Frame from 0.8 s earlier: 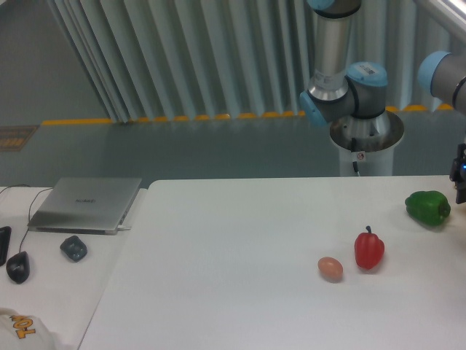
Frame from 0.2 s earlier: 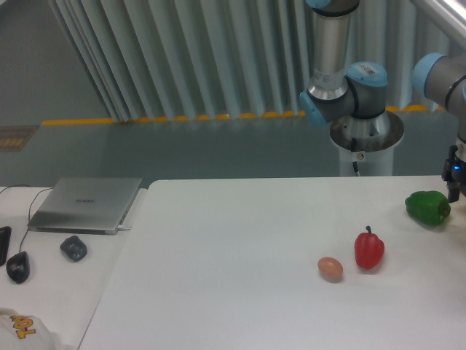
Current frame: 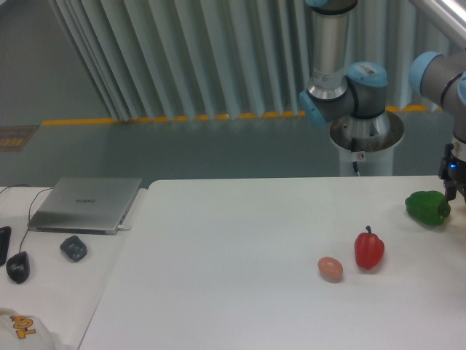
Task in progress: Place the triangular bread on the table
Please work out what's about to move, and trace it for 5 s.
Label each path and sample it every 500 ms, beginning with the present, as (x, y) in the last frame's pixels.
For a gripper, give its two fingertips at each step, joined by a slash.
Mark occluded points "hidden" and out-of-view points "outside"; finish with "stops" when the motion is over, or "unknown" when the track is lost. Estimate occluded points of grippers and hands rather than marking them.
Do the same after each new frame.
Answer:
triangular bread: hidden hidden hidden hidden hidden hidden hidden hidden hidden (408, 276) (393, 276)
gripper: outside/(449, 199) outside outside outside outside outside outside outside (443, 259)/(443, 259) (443, 272)/(415, 254) (449, 269)/(414, 247)

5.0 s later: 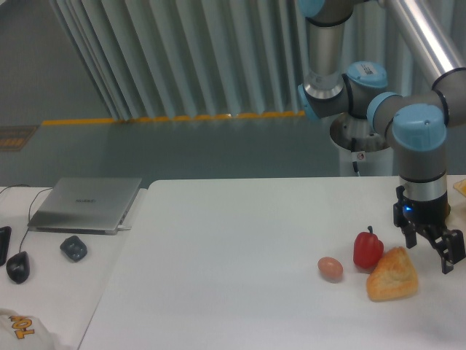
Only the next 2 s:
gripper: (449, 269)/(414, 247) (453, 261)/(420, 237) outside/(462, 217) outside outside

